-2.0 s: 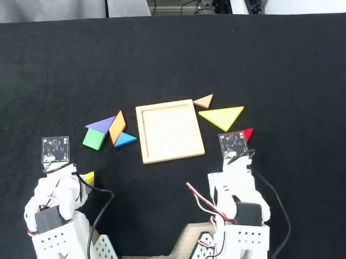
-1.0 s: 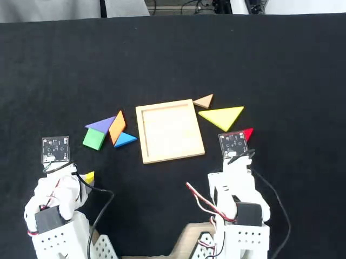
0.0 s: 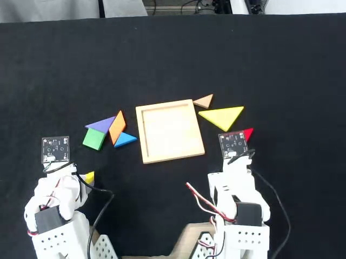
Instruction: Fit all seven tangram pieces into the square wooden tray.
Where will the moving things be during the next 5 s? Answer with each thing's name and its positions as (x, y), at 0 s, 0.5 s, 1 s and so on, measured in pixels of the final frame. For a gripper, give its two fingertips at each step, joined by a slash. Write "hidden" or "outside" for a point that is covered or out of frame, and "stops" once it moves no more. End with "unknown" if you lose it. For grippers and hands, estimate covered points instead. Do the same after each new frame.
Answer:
red large triangle: (236, 144) (236, 144) (236, 144) (236, 144) (236, 144) (236, 144) (236, 144) (236, 145) (236, 148) (236, 151) (236, 152)
yellow large triangle: (223, 117) (223, 117) (223, 117) (223, 117) (223, 117) (223, 117) (223, 117) (223, 118) (224, 124) (223, 127) (223, 127)
left gripper: (68, 172)/(94, 172) (84, 169)/(110, 174) (80, 157)/(110, 157) (79, 147)/(111, 144) (80, 145)/(107, 143) (79, 146)/(96, 144) (74, 144)/(85, 140) stops
right gripper: (230, 161)/(240, 160) (229, 160)/(239, 159) (222, 139)/(234, 139) (219, 127)/(229, 126) (223, 119)/(233, 115) (231, 109)/(240, 101) (240, 109)/(250, 98) (241, 114)/(252, 104) (248, 122)/(256, 110) (243, 124)/(252, 111) (222, 124)/(235, 108)

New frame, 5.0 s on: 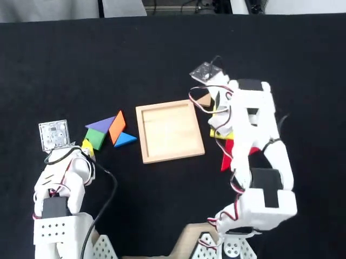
red large triangle: (236, 152) (236, 152) (236, 152) (236, 152) (236, 153) (235, 155) (234, 156) (234, 156) (234, 156) (229, 154) (222, 152)
yellow large triangle: (223, 127) hidden (223, 127) (222, 127) (222, 127) (210, 121) (206, 119) stops
tan small triangle: (205, 100) (205, 100) (205, 100) (205, 100) (205, 100) (200, 98) stops
square wooden tray: (170, 131) (170, 131) (170, 131) (170, 131) (170, 131) (164, 132) stops
right gripper: (222, 124)/(235, 108) (216, 130)/(232, 115) (215, 130)/(230, 117) (215, 131)/(228, 118) (215, 131)/(226, 118) (214, 123)/(225, 110) (231, 131)/(242, 118) (242, 147)/(252, 132) (242, 160)/(251, 144) (232, 162)/(239, 144) (221, 160)/(226, 141)

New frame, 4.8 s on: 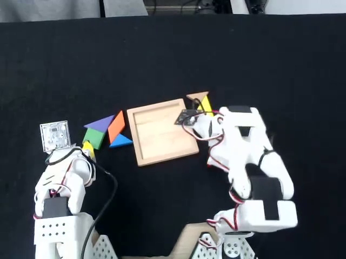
red large triangle: (222, 152) (223, 152) (223, 152) (223, 153) (223, 152) (222, 152) (220, 152) (216, 153) (207, 150) (170, 140) (161, 138)
left gripper: (76, 145)/(87, 141) (76, 145)/(87, 141) (76, 145)/(87, 141) (77, 145)/(88, 141) (79, 145)/(91, 142) (82, 145)/(94, 142) stops
right gripper: (221, 160)/(226, 141) (221, 161)/(226, 140) (222, 161)/(226, 140) (223, 161)/(225, 139) (221, 161)/(223, 139) (220, 161)/(221, 140) (219, 161)/(218, 140) (216, 162)/(215, 141) (208, 159)/(206, 138) (171, 148)/(169, 127) (162, 147)/(159, 126)

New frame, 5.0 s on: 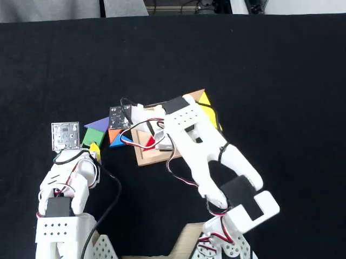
red large triangle: (161, 138) (161, 147) (159, 148) (157, 149) (159, 148) (160, 146) (162, 145) (165, 146) (168, 147) stops
right gripper: (162, 147)/(159, 126) (162, 155)/(159, 134) (161, 155)/(158, 132) (161, 156)/(158, 131) (160, 148)/(159, 127) (160, 140)/(159, 123) (159, 133)/(160, 119) (163, 135)/(164, 121) (169, 135)/(171, 121) (185, 125)/(192, 111) (202, 114)/(212, 101)

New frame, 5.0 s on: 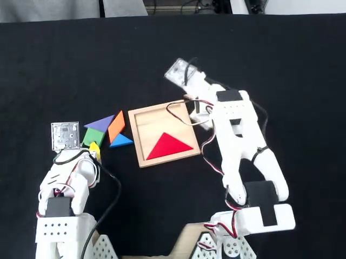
right gripper: (202, 114)/(212, 101) (201, 118)/(214, 101) (198, 117)/(212, 101) (194, 118)/(210, 103) (197, 119)/(213, 104) (202, 119)/(217, 105) (203, 119)/(218, 106) (200, 120)/(216, 107) (199, 120)/(215, 107) (202, 120)/(216, 107) (205, 120)/(217, 107)

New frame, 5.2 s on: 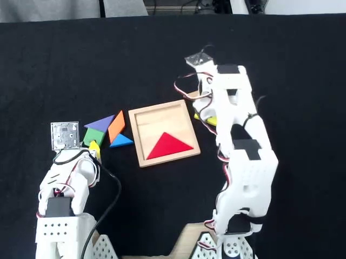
yellow large triangle: (210, 113) (210, 111) (212, 112) (211, 110) (207, 104) hidden (169, 121) (164, 130) (158, 129) stops
right gripper: (206, 118)/(217, 105) (200, 114)/(211, 101) (202, 113)/(212, 100) (201, 113)/(211, 99) (198, 109)/(207, 95) (180, 116)/(190, 103) (163, 125)/(171, 111) (162, 133)/(159, 117) (156, 132)/(152, 116) (155, 130)/(150, 114) (155, 130)/(150, 113)

